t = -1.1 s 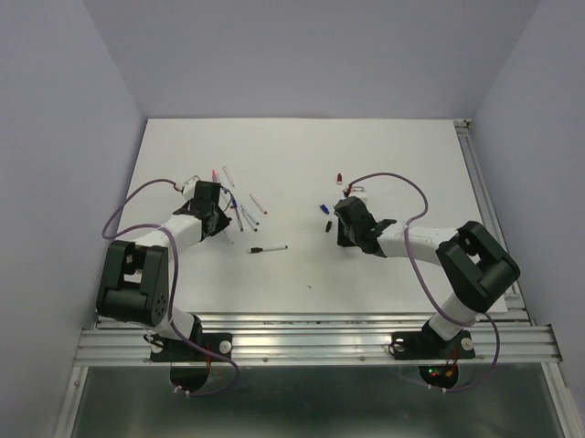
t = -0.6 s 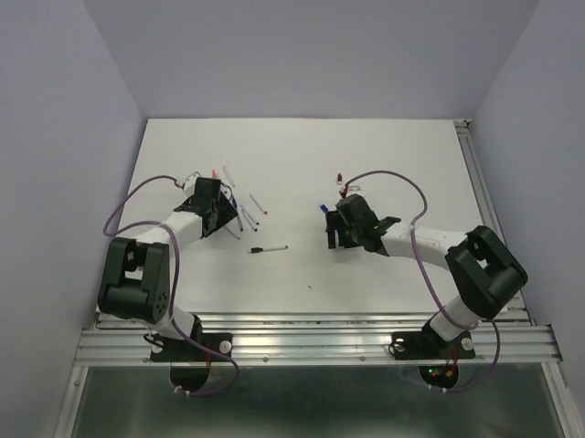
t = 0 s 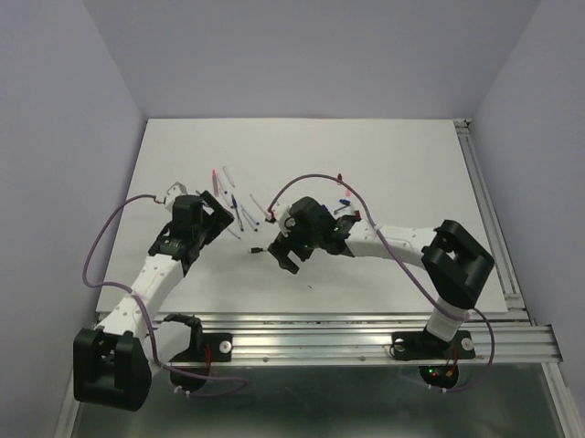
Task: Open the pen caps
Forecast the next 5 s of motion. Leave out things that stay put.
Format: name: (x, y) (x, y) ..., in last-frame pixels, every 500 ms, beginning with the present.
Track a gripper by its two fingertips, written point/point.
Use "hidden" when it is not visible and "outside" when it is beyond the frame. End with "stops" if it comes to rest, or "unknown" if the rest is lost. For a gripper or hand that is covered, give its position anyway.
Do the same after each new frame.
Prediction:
white marker body with black tip: (271, 248) (271, 251) (270, 254) (273, 252) (278, 242) (276, 230) (273, 226) (271, 229) (271, 231) stops
black marker cap: (255, 250) (255, 252) (254, 253) (258, 245) (268, 225) (271, 209) (269, 206) (267, 209) (267, 211) hidden hidden
robot's left gripper: (208, 234)/(230, 215) (207, 247)/(228, 228) (206, 250)/(227, 230) (212, 245)/(233, 227) (249, 239)/(265, 235) (269, 242)/(282, 242) (274, 237)/(282, 237) (280, 234)/(281, 234) (280, 236)/(282, 236) stops
robot's right gripper: (281, 265)/(294, 241) (259, 263)/(265, 240) (256, 257)/(257, 253) (261, 256)/(262, 254) (270, 220)/(273, 220) (271, 212)/(273, 212) (268, 209)/(271, 209) (266, 214)/(268, 214) (264, 216)/(272, 215) (262, 212)/(270, 211) (262, 208)/(265, 208)

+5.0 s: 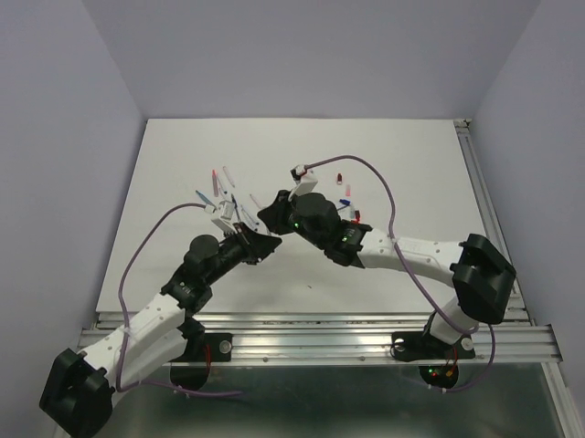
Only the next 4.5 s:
white marker body with black tip: (270, 234) (283, 276) (263, 242) (257, 239) (255, 238) (269, 241) (292, 229) (306, 219) (315, 212) (319, 209)
robot's left gripper: (279, 240)/(281, 240) (290, 283)/(292, 283) (271, 249)/(273, 248) (256, 248)/(258, 247) (253, 250)/(256, 249) (247, 254)/(260, 248) (242, 245)/(263, 236) (240, 246)/(262, 236) (236, 243)/(261, 232) (227, 238)/(252, 225)
robot's right gripper: (262, 208)/(265, 208) (315, 140)/(318, 141) (343, 223)/(346, 223) (344, 231)/(348, 232) (340, 230)/(354, 234) (337, 220)/(359, 229) (334, 230)/(361, 237) (329, 227)/(356, 232) (340, 209)/(368, 216) (357, 213)/(382, 223)

